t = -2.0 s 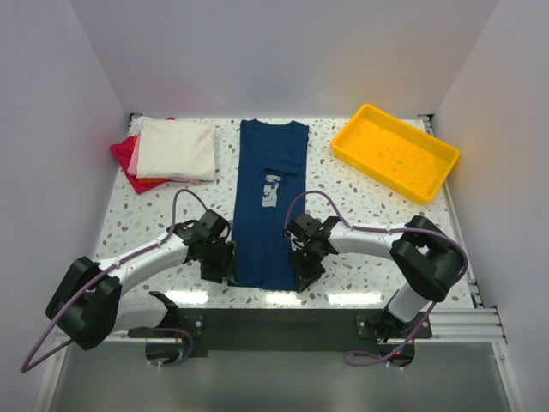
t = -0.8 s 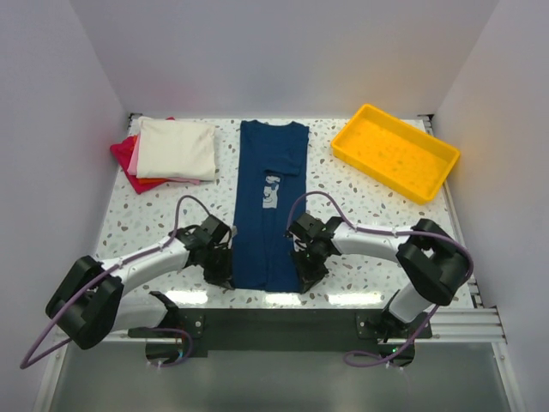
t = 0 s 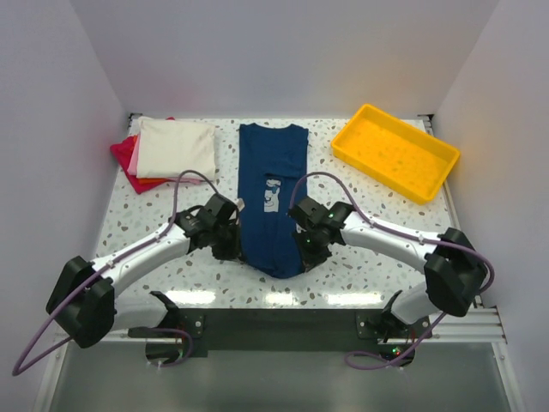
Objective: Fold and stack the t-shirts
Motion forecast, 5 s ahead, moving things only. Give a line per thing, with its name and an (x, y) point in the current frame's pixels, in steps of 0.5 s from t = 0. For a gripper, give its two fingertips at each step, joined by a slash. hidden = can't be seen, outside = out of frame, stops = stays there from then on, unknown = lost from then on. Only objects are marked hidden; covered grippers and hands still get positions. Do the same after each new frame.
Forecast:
navy blue t-shirt: (273, 199) (273, 190) (273, 183) (272, 178) stops
robot's left gripper: (243, 260)/(243, 260) (244, 233)/(244, 233) (244, 205)/(245, 205) (241, 190)/(241, 190) (243, 180)/(243, 180) (226, 177)/(248, 172) (224, 202)/(245, 198) (226, 215)/(245, 212) (225, 216)/(244, 213) (228, 221)/(244, 218) (233, 220)/(239, 219)
robot's right gripper: (304, 270)/(305, 270) (303, 238)/(304, 238) (298, 210)/(299, 210) (300, 191)/(300, 191) (300, 187)/(300, 187) (293, 175)/(309, 175) (294, 192)/(310, 192) (299, 222)/(311, 223) (303, 224)/(308, 225) stops

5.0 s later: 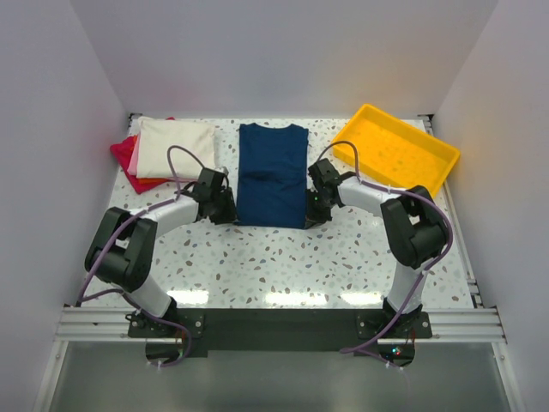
navy blue t-shirt: (272, 176) (272, 176) (273, 175) (276, 185) (281, 210) (286, 224) (287, 221) (287, 213) stops
robot's left gripper: (233, 220)/(239, 219) (238, 222)/(241, 221) (239, 219)/(239, 219) (238, 215)/(238, 215) (241, 244)/(241, 244) (248, 236)/(248, 236) (251, 209)/(251, 209) (251, 188)/(251, 188) (250, 185)/(251, 184) (226, 159)/(248, 154) (230, 203)/(251, 199)
robot's right gripper: (304, 227)/(306, 227) (305, 227)/(305, 227) (308, 226)/(308, 226) (319, 216)/(319, 216) (328, 250)/(328, 250) (330, 232)/(330, 232) (326, 202)/(326, 202) (323, 181)/(323, 181) (317, 179)/(317, 179) (309, 159)/(325, 160) (290, 195)/(305, 196)

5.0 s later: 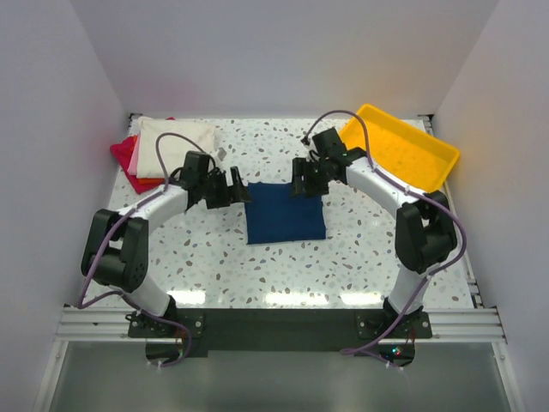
navy blue t-shirt: (285, 212) (285, 212) (285, 212) (285, 212) (286, 212) (281, 209) (264, 200) (248, 188) (232, 164) (205, 147) (187, 143)
robot's left gripper: (231, 203)/(251, 199) (239, 214)/(258, 211) (242, 213)/(259, 209) (247, 207)/(262, 204) (259, 210)/(273, 209) (270, 209)/(271, 209) (260, 193)/(261, 193) (228, 173)/(229, 174) (215, 139)/(217, 139) (190, 125)/(191, 125) (160, 121)/(161, 121)
robot's right gripper: (290, 196)/(305, 196) (289, 215)/(303, 216) (289, 215)/(303, 216) (290, 215)/(303, 216) (290, 216)/(304, 217) (290, 217)/(304, 218) (293, 213)/(308, 214) (296, 214)/(311, 214) (297, 215)/(312, 215) stops

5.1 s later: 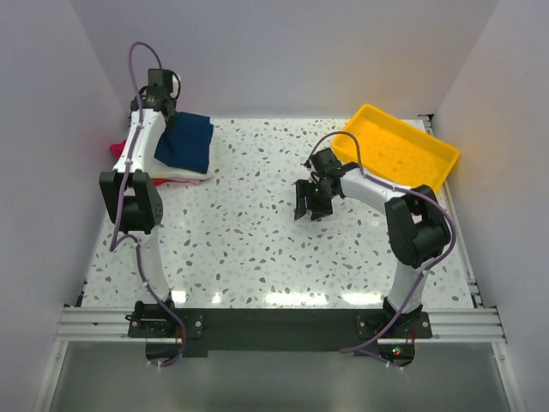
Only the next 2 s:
robot's left gripper: (157, 125)/(158, 126) (107, 127)/(138, 128) (161, 159)/(192, 154) (195, 190)/(224, 183) (189, 188)/(218, 178)
robot's right gripper: (296, 218)/(311, 219) (295, 214)/(311, 214) (298, 202)/(315, 202) (303, 189)/(320, 189) (306, 186)/(324, 186)

